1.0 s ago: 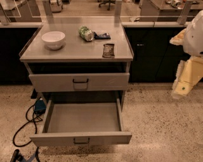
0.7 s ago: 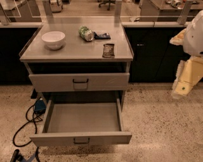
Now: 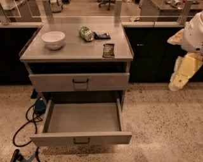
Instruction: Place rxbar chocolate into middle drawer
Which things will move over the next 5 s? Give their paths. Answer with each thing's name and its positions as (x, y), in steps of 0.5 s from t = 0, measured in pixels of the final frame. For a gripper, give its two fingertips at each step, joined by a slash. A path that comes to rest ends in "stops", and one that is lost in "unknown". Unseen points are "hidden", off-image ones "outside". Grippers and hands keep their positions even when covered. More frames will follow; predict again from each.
robot gripper: (172, 89)/(168, 41) (159, 76)/(157, 40) (143, 68)/(141, 39) (135, 60)/(135, 32) (127, 53)/(128, 25) (120, 48)/(123, 21) (118, 47)/(121, 20) (109, 52)/(112, 26) (100, 56)/(103, 31) (102, 61)/(105, 39) (102, 61)/(106, 41)

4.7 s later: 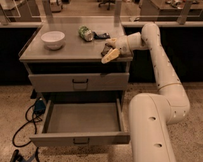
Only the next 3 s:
dark brown chocolate rxbar: (108, 51) (108, 51) (109, 51) (110, 52) (104, 88) (99, 125) (99, 125)
robot gripper: (103, 62)/(106, 40) (102, 61)/(106, 41) (101, 59)/(104, 42) (102, 56)/(103, 46) (108, 47)/(108, 41) (113, 39)/(113, 35) (113, 39)/(113, 35)

